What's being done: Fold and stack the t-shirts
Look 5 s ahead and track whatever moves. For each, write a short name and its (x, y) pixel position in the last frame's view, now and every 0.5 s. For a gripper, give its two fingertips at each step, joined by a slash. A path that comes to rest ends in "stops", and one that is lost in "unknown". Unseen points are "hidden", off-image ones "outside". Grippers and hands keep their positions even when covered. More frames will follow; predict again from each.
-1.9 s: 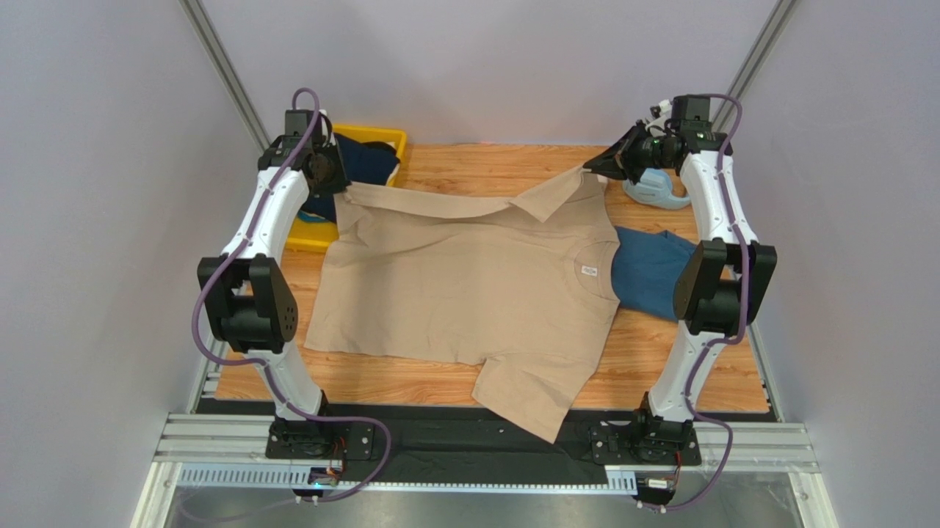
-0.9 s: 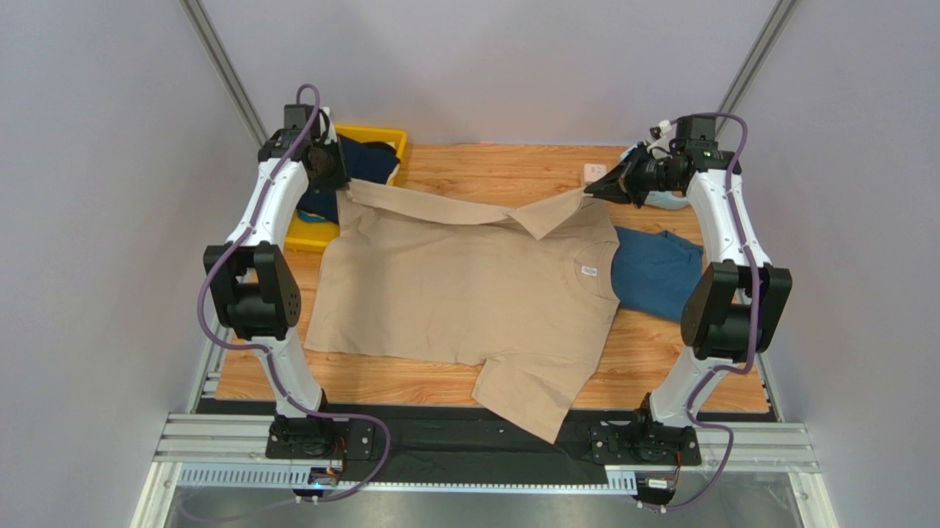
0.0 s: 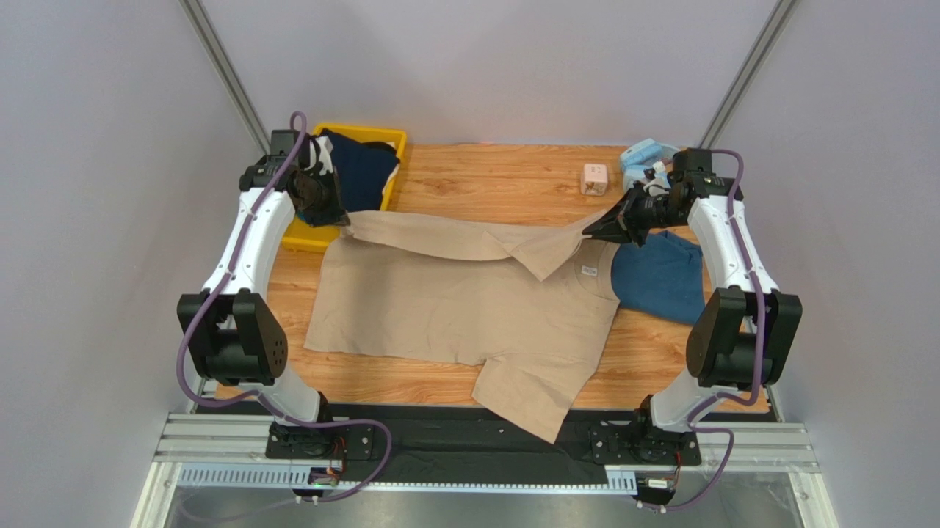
beige t-shirt: (473, 302) (473, 305) (473, 305) (473, 305) (472, 302) (471, 300) (493, 295) (500, 294) (506, 319) (517, 319) (502, 326)
robot's left gripper: (348, 222)/(348, 222) (346, 250)/(346, 250) (334, 252)/(334, 252) (331, 252)/(331, 252) (331, 235)/(331, 235) (322, 202)/(322, 202) (335, 213)/(335, 213) (268, 245)/(268, 245) (284, 221)/(284, 221) (331, 257)/(331, 257) (340, 270)/(340, 270)
robot's right gripper: (585, 234)/(585, 234) (581, 247)/(581, 247) (569, 255)/(569, 255) (567, 266)/(567, 266) (570, 227)/(570, 227) (581, 180)/(581, 180) (612, 146)/(612, 146) (645, 157)/(645, 157) (676, 112)/(676, 112) (620, 133)/(620, 133) (597, 175)/(597, 175)

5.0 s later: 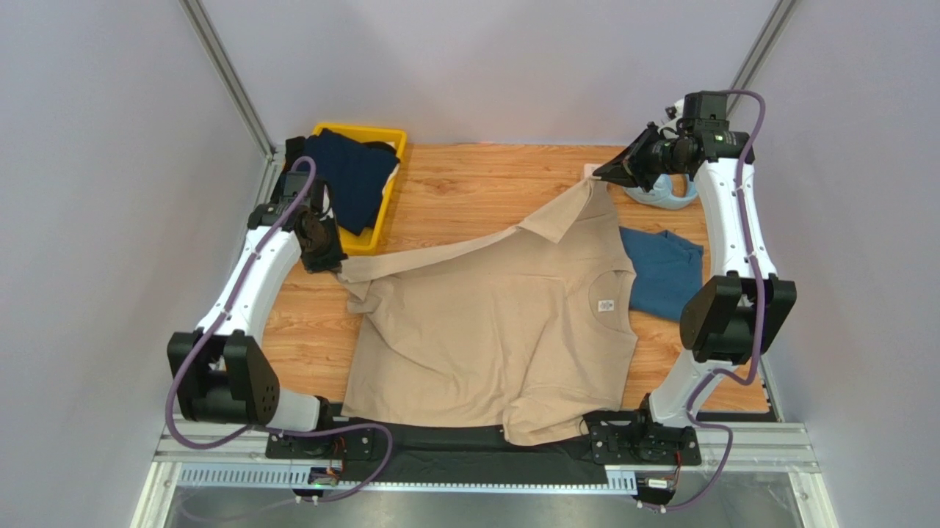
beige t-shirt: (502, 326) (504, 326) (504, 324) (501, 323) (499, 323) (487, 310) (483, 310) (487, 303) (497, 294) (478, 333) (517, 356)
robot's left gripper: (339, 270)/(339, 270) (354, 281)/(354, 281) (357, 259)/(357, 259) (351, 250)/(351, 250) (353, 246)/(353, 246) (363, 174)/(363, 174) (360, 217)/(360, 217) (344, 208)/(344, 208) (299, 219)/(299, 219) (257, 294)/(257, 294) (264, 308)/(264, 308)
robot's right gripper: (598, 175)/(598, 175) (597, 178)/(597, 178) (596, 172)/(596, 172) (597, 171)/(597, 171) (597, 173)/(597, 173) (601, 197)/(601, 197) (601, 189)/(601, 189) (621, 170)/(621, 170) (668, 156)/(668, 156) (678, 211)/(678, 211) (702, 222)/(702, 222)

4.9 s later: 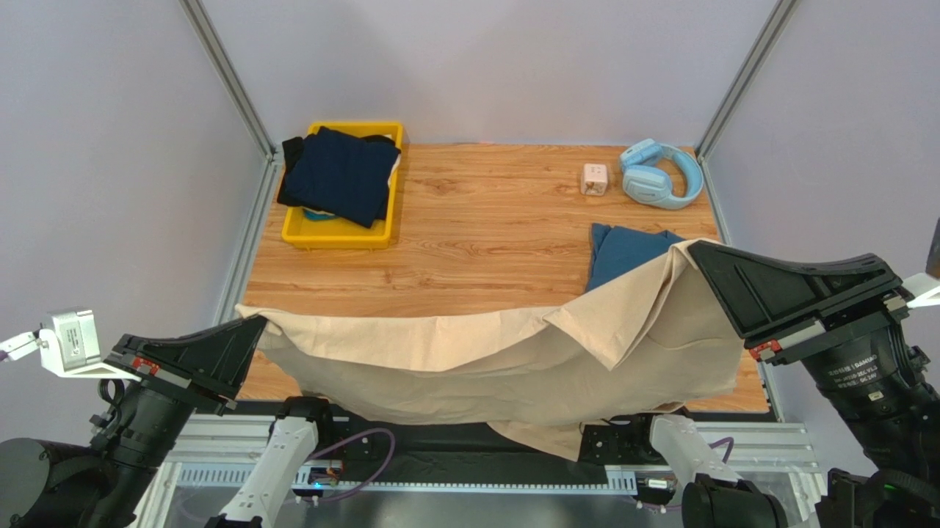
beige t-shirt: (520, 358) (500, 346) (494, 344) (489, 335) (488, 328) (485, 334) (482, 344) stops
robot's left gripper: (262, 308)/(262, 308) (278, 285)/(278, 285) (313, 294)/(313, 294) (335, 256)/(335, 256) (347, 231)/(347, 231) (347, 237)/(347, 237) (345, 279)/(345, 279) (343, 290)/(343, 290) (336, 301)/(336, 301) (326, 291)/(340, 289) (346, 270)/(357, 268)
robot's right gripper: (702, 234)/(702, 234) (664, 139)/(664, 139) (617, 205)/(617, 205) (608, 203)/(608, 203) (606, 173)/(606, 173) (601, 198)/(601, 198) (596, 249)/(596, 249) (592, 301)/(592, 301) (595, 310)/(595, 310) (603, 305)/(610, 310) (588, 263)/(595, 268)

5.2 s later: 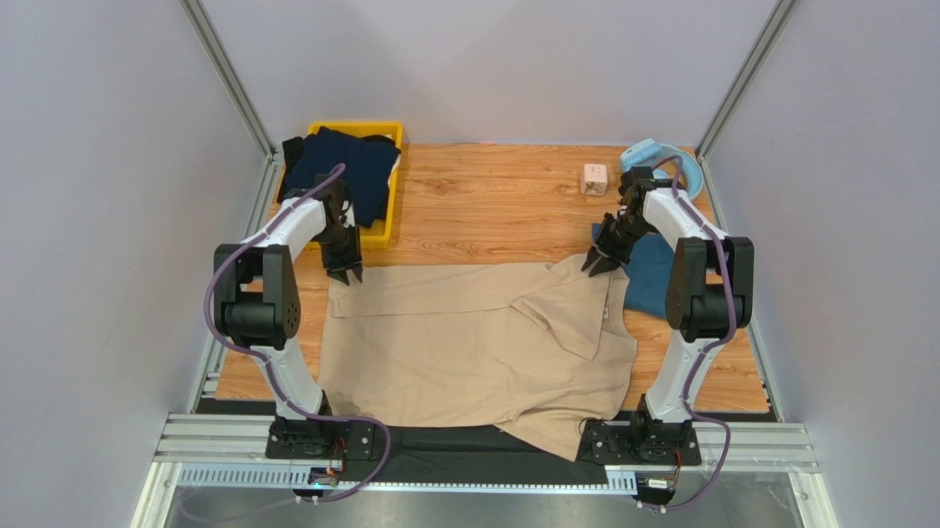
beige t-shirt: (482, 348) (482, 348) (484, 341) (488, 335) (488, 333) (488, 331) (488, 328) (488, 320) stops
folded blue t-shirt: (649, 273) (649, 273) (653, 266) (658, 261) stops
robot's left gripper: (350, 283)/(361, 281) (355, 294)/(355, 294) (343, 269)/(343, 269) (343, 272)/(343, 272) (346, 254)/(350, 253) (387, 296)/(387, 296) (381, 288)/(381, 288) (380, 278)/(380, 278) (376, 273)/(383, 272) (372, 256)/(379, 254) (378, 280)/(384, 279)
robot's right gripper: (584, 270)/(590, 274) (588, 285)/(588, 285) (589, 273)/(589, 273) (586, 256)/(586, 256) (583, 209)/(588, 213) (548, 279)/(554, 280) (552, 281)/(552, 281) (551, 266)/(551, 266) (543, 242)/(550, 243) (602, 287)/(613, 292) (597, 364)/(611, 371)

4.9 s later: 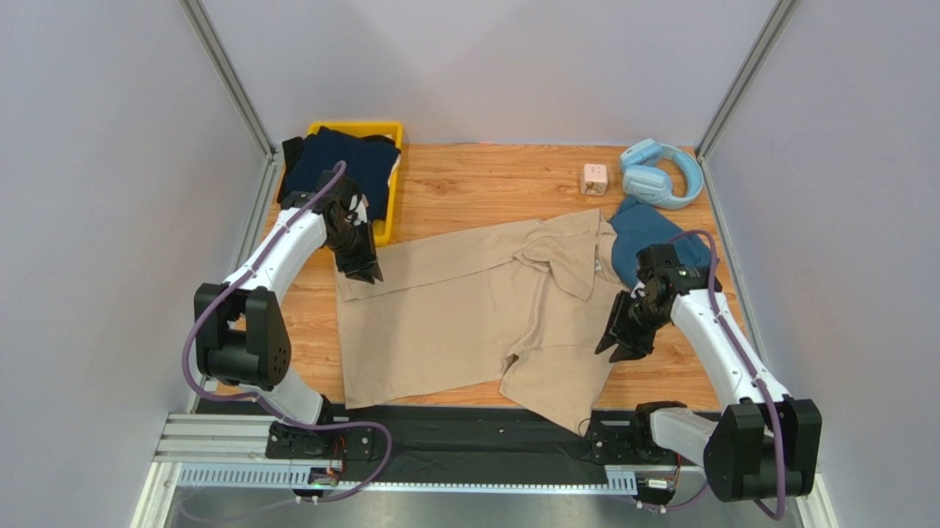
beige t-shirt: (488, 315) (488, 315) (488, 315) (488, 315) (487, 314) (484, 311) (480, 306) (479, 303) (473, 301) (470, 299) (462, 293)
robot's left gripper: (376, 281)/(382, 279) (380, 280)/(385, 278) (380, 281)/(385, 280) (380, 282)/(385, 280) (380, 283)/(385, 282) (380, 284)/(384, 282) (374, 311)/(381, 309) (354, 362)/(370, 355) (347, 386)/(362, 379) (351, 387)/(366, 381) (356, 392)/(373, 387)
robot's right gripper: (597, 352)/(609, 359) (589, 396)/(603, 407) (586, 401)/(600, 413) (586, 408)/(600, 420) (585, 402)/(585, 402) (579, 361)/(579, 361) (572, 317)/(572, 317) (564, 304)/(564, 304) (557, 283)/(557, 283) (561, 272)/(561, 272) (558, 233)/(558, 233)

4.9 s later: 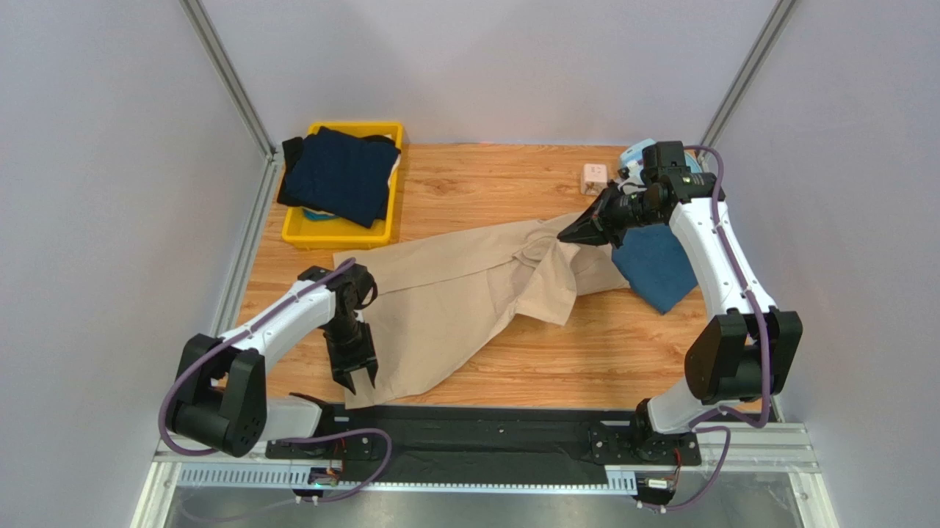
robot's left gripper: (356, 392)/(372, 386) (358, 393)/(374, 388) (363, 391)/(380, 387) (373, 388)/(378, 388) (375, 386)/(375, 386) (374, 362)/(374, 362) (378, 341)/(378, 341) (353, 333)/(353, 333) (358, 328)/(360, 328) (370, 360)/(384, 358) (381, 371)/(393, 370)
robot's right gripper: (560, 239)/(560, 239) (556, 213)/(556, 213) (556, 196)/(556, 196) (555, 193)/(555, 193) (554, 194)/(554, 194) (556, 195)/(556, 195) (571, 204)/(571, 204) (590, 227)/(590, 227) (596, 232)/(596, 232) (592, 227)/(592, 227) (590, 223)/(590, 223)

